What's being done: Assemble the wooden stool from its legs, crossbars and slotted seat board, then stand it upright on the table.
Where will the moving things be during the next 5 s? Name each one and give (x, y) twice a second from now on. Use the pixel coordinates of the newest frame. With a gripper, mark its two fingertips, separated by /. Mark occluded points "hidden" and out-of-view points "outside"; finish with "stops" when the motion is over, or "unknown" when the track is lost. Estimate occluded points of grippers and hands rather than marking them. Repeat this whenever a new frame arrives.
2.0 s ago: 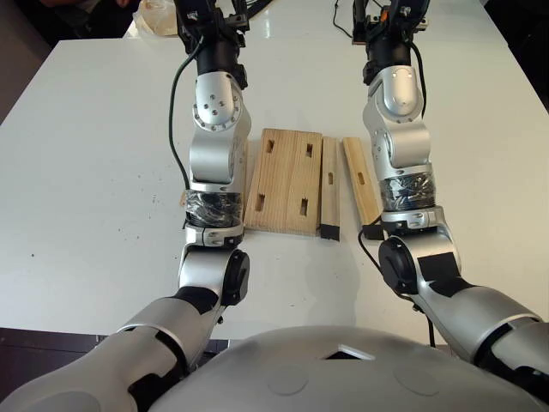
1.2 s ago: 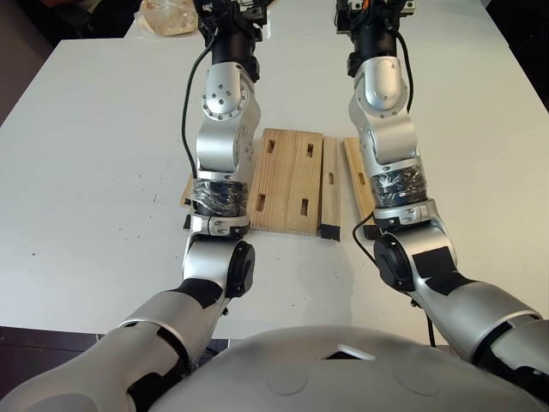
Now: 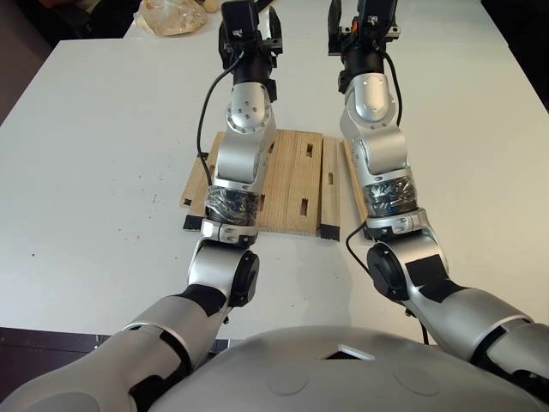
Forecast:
short wooden crossbar: (195, 179) (195, 179) (195, 179) (196, 180) (197, 181) (177, 136) hidden (296, 42) (308, 59) (319, 69) (354, 64)
left gripper: (226, 10)/(271, 6) (167, 91)/(201, 93) (177, 168)/(201, 177) (182, 177)/(201, 184) (188, 186)/(201, 191) (173, 150)/(184, 149) (218, 0)/(235, 0) (276, 62)/(287, 73) (284, 79)/(295, 92) (293, 88)/(303, 102) (262, 154)/(274, 167)
right gripper: (335, 0)/(379, 0) (351, 21)/(390, 23) (390, 29)/(427, 32) (399, 38)/(436, 42) (407, 46)/(444, 51) (384, 48)/(420, 48) outside outside (326, 0)/(347, 0) (327, 0)/(345, 0) (342, 36)/(353, 19)

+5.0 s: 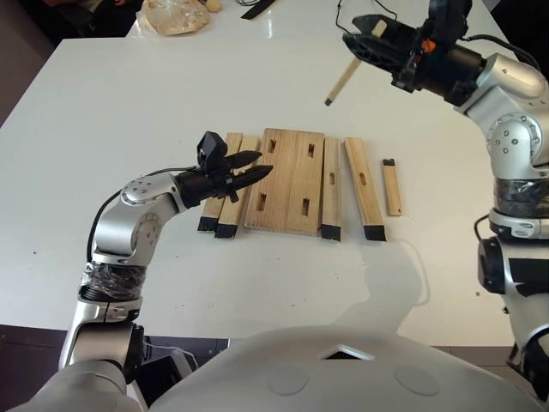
short wooden crossbar: (354, 64) (384, 164) (388, 163) (383, 162) (369, 158) stops
left gripper: (262, 154)/(274, 167) (215, 68)/(232, 58) (217, 73)/(232, 64) (219, 79)/(235, 72) (222, 82)/(238, 76) (220, 84)/(236, 77) (217, 85)/(233, 79) (218, 89)/(233, 82) (214, 93)/(229, 86) (208, 95)/(220, 87) (208, 92)/(217, 82)
right gripper: (342, 36)/(353, 19) (365, 158)/(369, 142) (370, 154)/(375, 139) (367, 153)/(372, 138) (353, 150)/(357, 135) (352, 151)/(354, 135) (355, 155)/(358, 140) (353, 153)/(356, 138) (353, 166)/(356, 151) (374, 147)/(383, 121) (340, 97)/(353, 76)

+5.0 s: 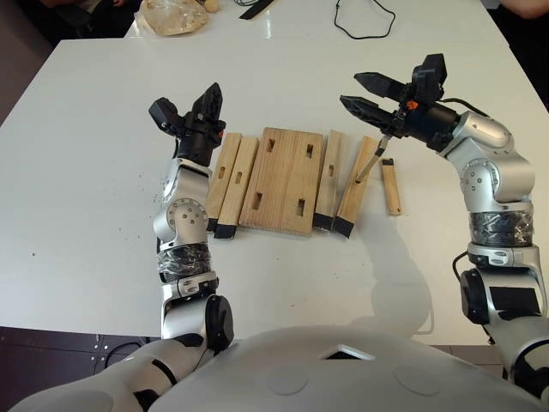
short wooden crossbar: (371, 160) (371, 160) (366, 159) (363, 155) (363, 143) (363, 143) (366, 142) hidden hidden (330, 9) (335, 10)
wooden leg with black tip: (355, 186) (355, 186) (354, 186) (354, 182) (358, 171) (358, 171) (358, 169) (340, 95) (322, 21) (287, 66) (290, 69)
left gripper: (208, 92)/(217, 82) (209, 92)/(220, 83) (196, 110)/(206, 100) (187, 124)/(196, 113) (191, 122)/(200, 111) (193, 120)/(203, 109) (196, 121)/(205, 112) (220, 61)/(241, 56) (244, 0)/(276, 0) (290, 4)/(283, 0) (290, 7)/(289, 0)
right gripper: (340, 97)/(353, 76) (331, 112)/(346, 91) (330, 172)/(344, 151) (335, 217)/(348, 195) (358, 199)/(371, 177) (349, 187)/(377, 174) (355, 192)/(377, 183) (359, 132)/(379, 121) (363, 72)/(380, 58) (347, 124)/(362, 106) (350, 125)/(365, 107)

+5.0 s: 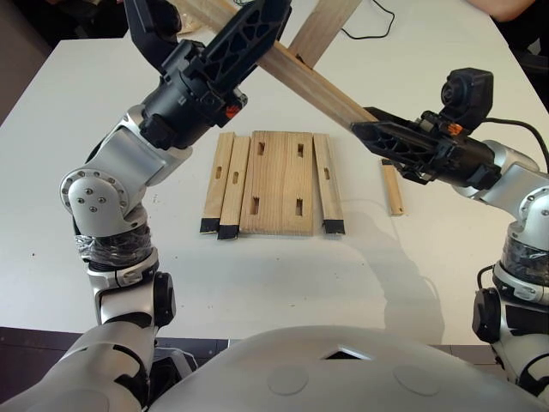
short wooden crossbar: (335, 10) (305, 39) (271, 147) (274, 168) (282, 178) (287, 181) (287, 187) stops
wooden leg with black tip: (218, 182) (218, 182) (218, 182) (218, 182) (216, 182) (215, 182) (214, 182) (212, 181) (208, 180) (196, 169) (178, 152)
wooden leg with black tip: (290, 69) (261, 80) (210, 148) (219, 165) (230, 172) (234, 180) (232, 192) (231, 197) stops
left gripper: (290, 7)/(289, 0) (263, 24)/(271, 30) (236, 125)/(243, 152) (246, 146)/(249, 172) (256, 157)/(258, 183) (254, 174)/(262, 201) (215, 166)/(228, 194) (196, 172)/(214, 192) (196, 191)/(218, 198) (185, 190)/(208, 191) (165, 176)/(190, 174)
right gripper: (350, 125)/(365, 107) (348, 117)/(353, 101) (360, 123)/(374, 111) (360, 130)/(374, 119) (356, 134)/(369, 124) (346, 145)/(359, 137) (348, 156)/(362, 148) (355, 160)/(369, 154) (361, 160)/(376, 155) (372, 142)/(389, 138) (386, 112)/(405, 110)

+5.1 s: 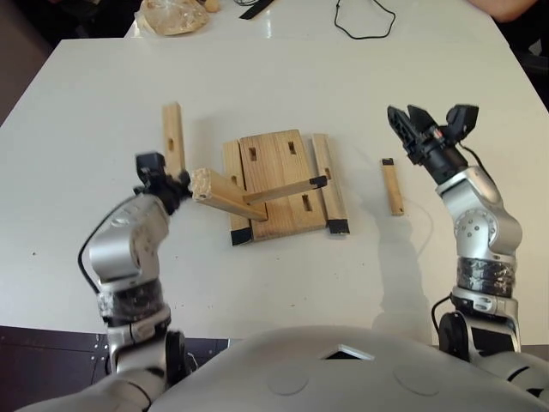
short wooden crossbar: (286, 191) (286, 191) (286, 191) (286, 191) (286, 191) (286, 191) (278, 193) (268, 197) (267, 195) (267, 188) (269, 179)
wooden leg with black tip: (175, 148) hidden (300, 45) (312, 62) (326, 64) (349, 88) (360, 146) (350, 171) (344, 173) (337, 169) (332, 163)
wooden leg with black tip: (231, 197) (231, 197) (231, 197) (231, 197) (231, 197) (231, 197) (222, 197) (209, 197) (210, 193) (211, 186) (214, 174)
left gripper: (161, 173)/(186, 171) (184, 0)/(214, 0) (244, 72)/(257, 116) (251, 90)/(262, 132) (252, 92)/(261, 130) (209, 95)/(224, 116) (140, 139)/(161, 132) (132, 173)/(148, 157) (136, 171)/(154, 156) (140, 161)/(159, 146) (142, 154)/(162, 141)
right gripper: (389, 106)/(408, 105) (333, 0)/(365, 0) (302, 22)/(309, 0) (296, 38)/(291, 5) (302, 39)/(304, 13) (324, 76)/(330, 54) (332, 152)/(338, 128) (322, 181)/(325, 155) (317, 184)/(318, 158) (311, 181)/(312, 155) (305, 176)/(308, 150)

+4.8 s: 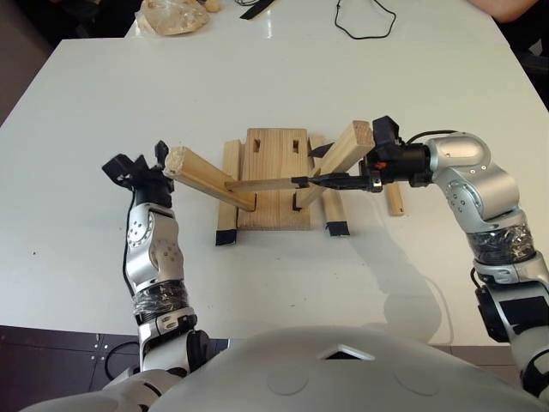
slotted wooden seat board: (275, 178) (282, 168) (286, 163) (287, 161) (284, 159) (285, 159) (287, 159) (289, 160) (288, 158) stops
short wooden crossbar: (267, 185) (272, 171) (277, 162) (277, 159) (274, 157) (278, 158) (283, 158) (288, 159) (286, 155) stops
wooden leg with black tip: (333, 167) (331, 158) (330, 156) (327, 155) (325, 151) (327, 149) (331, 148) (335, 147) (333, 143) stops
wooden leg with black tip: (211, 181) (220, 163) (226, 154) (226, 150) (224, 149) (228, 150) (234, 153) (241, 155) (239, 150) stops
left gripper: (142, 154)/(162, 141) outside (272, 95)/(303, 113) (278, 123)/(299, 134) (243, 40)/(257, 40) (228, 47)/(242, 49) (222, 84)/(235, 90) (216, 121)/(229, 132) (220, 139)/(233, 147) (191, 155)/(201, 152) (204, 141)/(214, 140)
right gripper: (307, 179)/(309, 154) (301, 171)/(307, 145) (303, 169)/(308, 144) (302, 168)/(305, 143) (299, 164)/(302, 139) (302, 163)/(305, 138) (307, 163)/(308, 138) (312, 162)/(312, 137) (312, 168)/(313, 139) (364, 147)/(378, 132) (350, 133)/(369, 125)

